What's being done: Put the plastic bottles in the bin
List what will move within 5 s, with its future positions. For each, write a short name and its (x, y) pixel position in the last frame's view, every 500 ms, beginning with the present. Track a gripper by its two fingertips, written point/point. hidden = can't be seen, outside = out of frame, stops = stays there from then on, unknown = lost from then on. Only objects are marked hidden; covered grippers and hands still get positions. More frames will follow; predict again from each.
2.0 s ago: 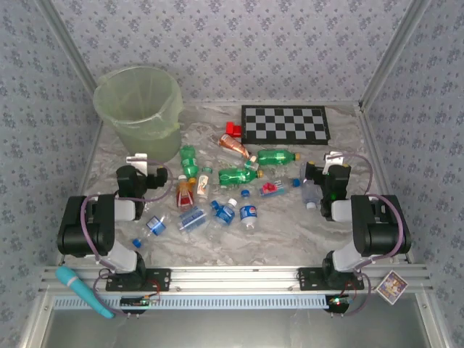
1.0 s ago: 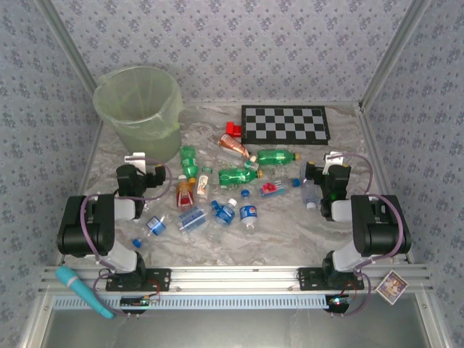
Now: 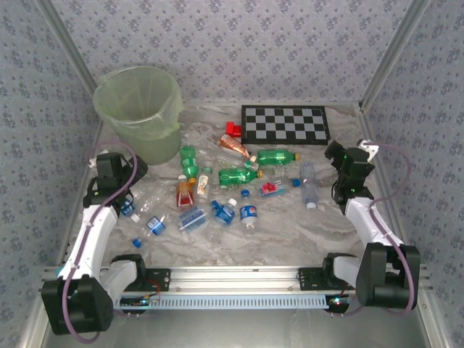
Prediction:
blue-label bottle with blue cap: (154, 228) (154, 229) (156, 229) (162, 229) (167, 229) (166, 230) (161, 231) (159, 224) (154, 180) (145, 121) (129, 88)
robot's left gripper: (115, 182)/(136, 164) (136, 203)/(155, 185) (143, 219)/(168, 206) (144, 223)/(170, 212) (156, 223)/(179, 211) (156, 229)/(178, 218) (151, 238)/(171, 229) (155, 228)/(169, 223) (150, 186)/(164, 179) (136, 120)/(150, 113) (118, 85)/(131, 76)
robot's right gripper: (339, 145)/(361, 160) (331, 142)/(350, 158) (308, 137)/(330, 147) (293, 137)/(317, 142) (289, 140)/(313, 144) (286, 140)/(310, 144) (284, 141)/(309, 144) (284, 142)/(308, 145) (273, 140)/(297, 141) (269, 144)/(295, 139) (274, 151)/(301, 145)

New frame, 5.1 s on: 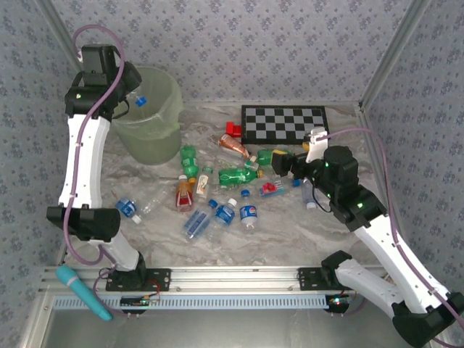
pale blue bottle with blue cap: (199, 221) (199, 221) (199, 221) (199, 221) (199, 221) (199, 221) (199, 221) (198, 220) (198, 218) (197, 211) (194, 194)
robot's left gripper: (117, 83)/(129, 74) (114, 88)/(126, 78) (109, 93)/(133, 75) (110, 124)/(134, 106) (124, 161)/(147, 148) (159, 193)/(181, 191) (178, 214)/(197, 218) (185, 220)/(203, 225) (185, 225)/(203, 231) (186, 223)/(201, 227) (184, 204)/(199, 207)
robot's right gripper: (276, 151)/(303, 145) (275, 151)/(302, 145) (270, 150)/(296, 143) (263, 148)/(288, 141) (258, 142)/(284, 135) (255, 142)/(281, 135) (252, 145)/(277, 137) (249, 151)/(273, 143) (247, 151)/(271, 142) (247, 151)/(271, 143) (241, 148)/(264, 139)

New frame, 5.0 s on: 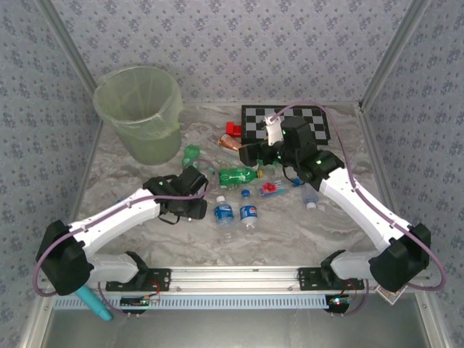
pale blue bottle with blue cap: (196, 198) (176, 146) (146, 100) (127, 71) hidden hidden hidden hidden hidden hidden hidden
unlabelled clear bottle with white cap: (309, 185) (309, 185) (309, 185) (309, 185) (309, 185) (309, 185) (309, 185) (309, 185) (311, 184) (313, 181) (310, 171)
robot's left gripper: (184, 207)/(199, 210) (173, 162)/(189, 162) (144, 118)/(161, 114) (125, 91)/(142, 85) (129, 91)/(145, 84) (124, 91)/(150, 81) (125, 93)/(152, 82) (127, 97)/(152, 84) (153, 103)/(179, 93) (168, 107)/(194, 99) (178, 114)/(201, 106)
robot's right gripper: (242, 149)/(265, 140) (239, 145)/(261, 135) (239, 143)/(262, 134) (242, 145)/(265, 135) (249, 146)/(273, 136) (254, 147)/(279, 138) (264, 147)/(290, 142) (298, 183)/(320, 191) (306, 191)/(321, 199) (305, 190)/(317, 195) (306, 182)/(317, 186)

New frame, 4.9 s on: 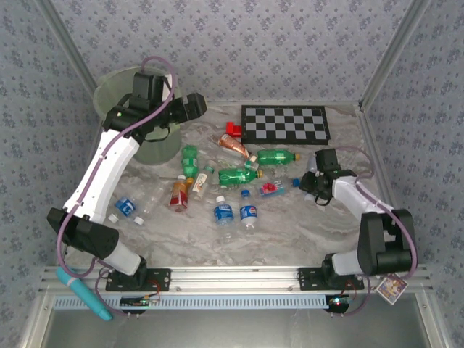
unlabelled clear bottle with white cap: (313, 176) (296, 150) (266, 142) (262, 143) (263, 144) (231, 128) (156, 100) (132, 98) (131, 92) (149, 102) (157, 112)
robot's left gripper: (177, 113)/(201, 105) (191, 110)/(210, 100) (226, 117)/(243, 110) (250, 132)/(264, 129) (260, 126)/(269, 125) (221, 107)/(230, 103) (127, 85)/(136, 77) (103, 89)/(111, 79) (106, 83)/(115, 70) (104, 87)/(119, 65) (122, 93)/(142, 74)
robot's right gripper: (305, 186)/(317, 190) (292, 166)/(303, 167) (261, 159)/(273, 156) (257, 162)/(269, 157) (257, 163)/(283, 153) (260, 161)/(287, 152) (260, 161)/(287, 152) (258, 159)/(285, 150) (259, 159)/(286, 150) (259, 161)/(286, 152) (258, 162)/(285, 155)

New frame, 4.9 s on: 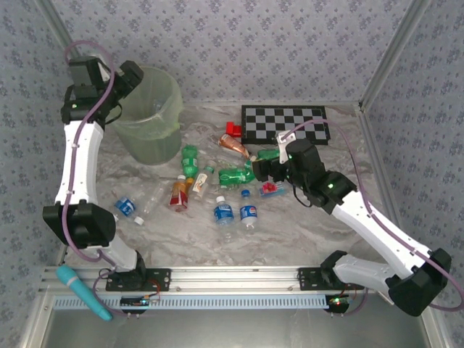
Pepsi bottle: (248, 212) (248, 212) (248, 212) (251, 210) (252, 202) (246, 173) (243, 171) (241, 169) (233, 159) (196, 129) (164, 107)
robot's left gripper: (117, 91)/(135, 72) (147, 111)/(168, 96) (162, 132)/(184, 120) (158, 135)/(181, 122) (165, 134)/(185, 122) (200, 138)/(215, 129) (228, 152)/(242, 146) (235, 147)/(242, 144) (225, 140)/(232, 137) (174, 107)/(179, 102) (127, 84)/(130, 78)
robot's right gripper: (258, 162)/(285, 154) (257, 179)/(281, 175) (244, 208)/(264, 203) (244, 218)/(261, 215) (247, 211)/(260, 208) (240, 182)/(254, 178) (236, 177)/(249, 172) (235, 177)/(249, 171) (231, 175)/(256, 166) (223, 154)/(250, 148) (218, 153)/(247, 145)

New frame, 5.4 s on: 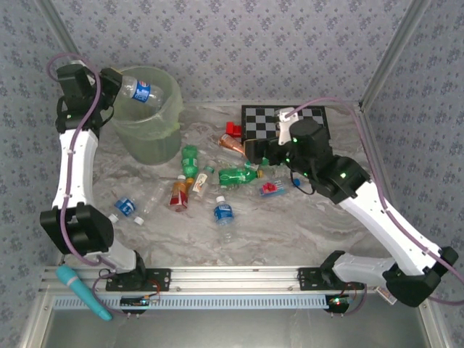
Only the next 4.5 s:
Pepsi bottle: (141, 91) (147, 108) (142, 125) hidden hidden hidden hidden hidden hidden (142, 125)
blue-label bottle with white cap: (225, 219) (225, 219) (225, 219) (225, 219) (225, 219) (223, 219) (228, 211) (227, 195) (226, 178) (225, 162)
robot's left gripper: (113, 83)/(116, 76) (105, 90)/(116, 65) (113, 97)/(128, 75) (142, 119)/(163, 103) (147, 138)/(169, 124) (149, 141)/(170, 128) (156, 147)/(174, 135) (183, 143)/(196, 133) (213, 145)/(223, 138) (221, 140)/(227, 137)
robot's right gripper: (249, 142)/(277, 136) (254, 142)/(281, 137) (247, 149)/(274, 144) (228, 193)/(251, 186) (217, 220)/(238, 213) (218, 229)/(235, 224) (223, 220)/(237, 215) (223, 185)/(238, 180) (223, 173)/(237, 168) (222, 172)/(237, 166)

